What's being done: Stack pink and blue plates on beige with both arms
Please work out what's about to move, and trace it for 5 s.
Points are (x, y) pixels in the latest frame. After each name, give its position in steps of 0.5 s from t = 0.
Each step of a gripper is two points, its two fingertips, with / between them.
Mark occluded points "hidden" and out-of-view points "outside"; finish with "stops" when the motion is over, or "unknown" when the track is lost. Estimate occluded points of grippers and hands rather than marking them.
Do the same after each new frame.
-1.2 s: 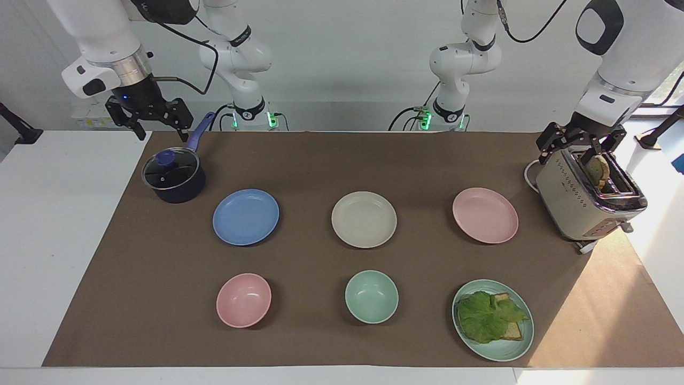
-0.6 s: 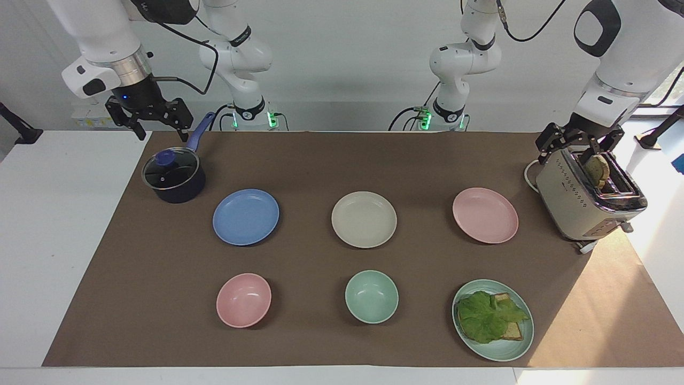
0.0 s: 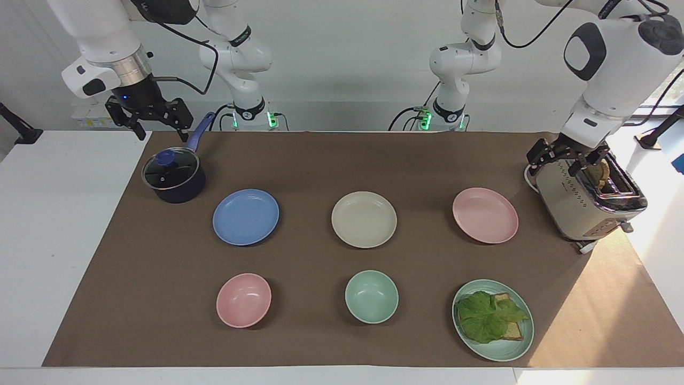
pink plate: (485, 215) (485, 215) (485, 215) (484, 215) (479, 212) (460, 204) (396, 209) (365, 214) stops
robot's left gripper: (535, 172)/(571, 172) (514, 205)/(544, 204) (503, 210)/(530, 208) (499, 208)/(518, 206) (507, 204)/(508, 204) (499, 195)/(501, 195) (424, 197)/(425, 197) (395, 203)/(401, 202) (417, 214)/(442, 208) (490, 215)/(521, 211) (529, 185)/(563, 182)
robot's right gripper: (144, 137)/(184, 138) (144, 137)/(184, 138) (144, 137)/(184, 138) (144, 137)/(184, 138) (144, 138)/(184, 139) (144, 143)/(184, 145) (145, 144)/(184, 146) (145, 144)/(185, 146) (145, 144)/(185, 146) (146, 145)/(185, 146) (163, 174)/(199, 175)

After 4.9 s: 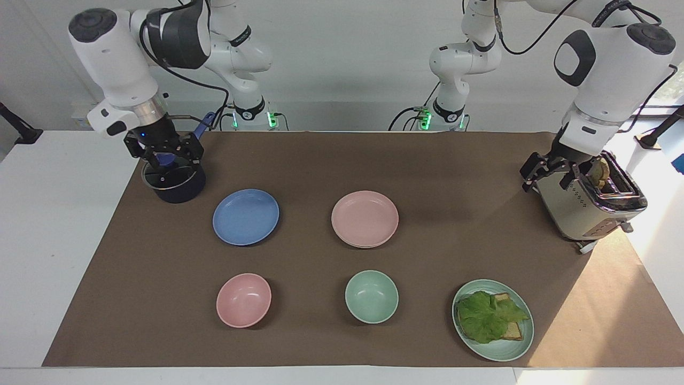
blue plate: (246, 216) (246, 216) (246, 216) (246, 217) (252, 218) (287, 209) (339, 206) (363, 210) (364, 215) stops
robot's right gripper: (160, 170)/(196, 171) (186, 201)/(217, 202) (198, 214)/(220, 213) (213, 221)/(218, 221) (214, 216)/(215, 216) (253, 208)/(254, 208) (313, 204)/(314, 204) (334, 211)/(335, 210) (329, 213)/(341, 212) (311, 209)/(340, 207) (221, 190)/(254, 194)

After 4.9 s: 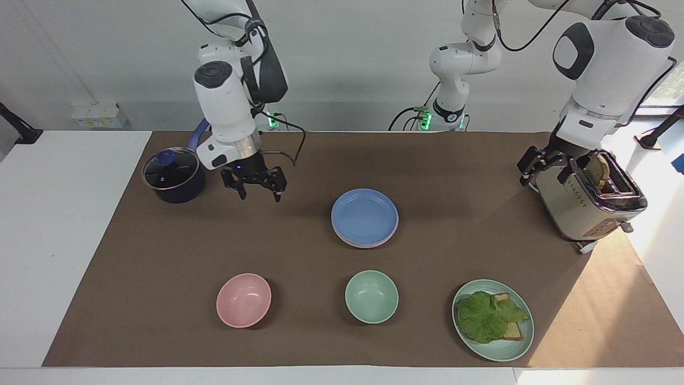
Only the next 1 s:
robot's right gripper: (245, 197)/(277, 199) (171, 164)/(207, 168) (154, 139)/(192, 144)

